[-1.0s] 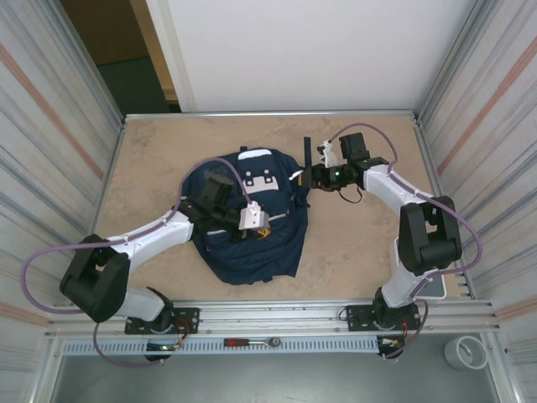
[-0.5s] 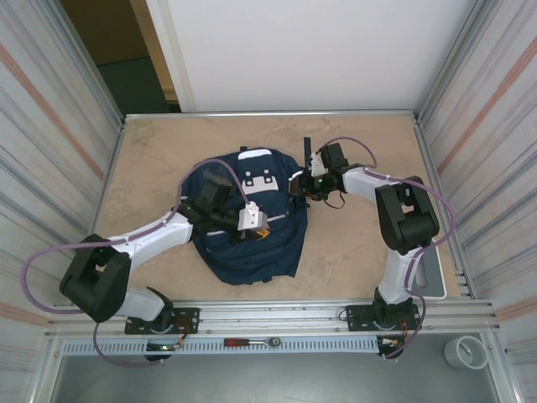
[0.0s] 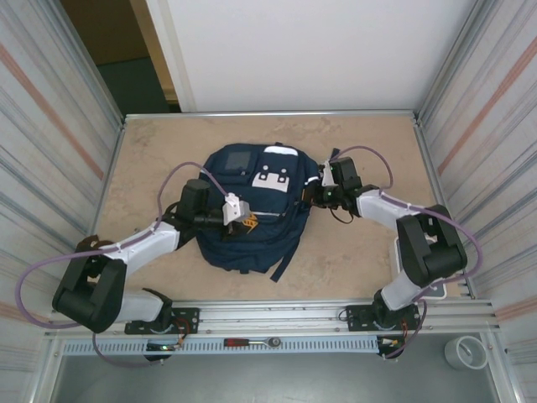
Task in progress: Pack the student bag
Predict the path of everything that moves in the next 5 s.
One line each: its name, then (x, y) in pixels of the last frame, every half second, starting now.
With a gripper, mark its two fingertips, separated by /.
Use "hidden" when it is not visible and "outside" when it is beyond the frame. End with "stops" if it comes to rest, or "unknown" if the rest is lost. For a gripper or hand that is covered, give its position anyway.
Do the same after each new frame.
robot's left gripper: (257, 222)/(257, 224) (271, 219)/(272, 229) (232, 182)/(249, 201) (146, 188)/(179, 187) (151, 196)/(181, 196) (160, 193)/(189, 194) (166, 187)/(194, 188) stops
robot's right gripper: (304, 197)/(305, 197) (310, 188)/(318, 190) (337, 167)/(363, 171) (377, 178)/(407, 188) (369, 188)/(398, 195) (366, 186)/(395, 191) stops

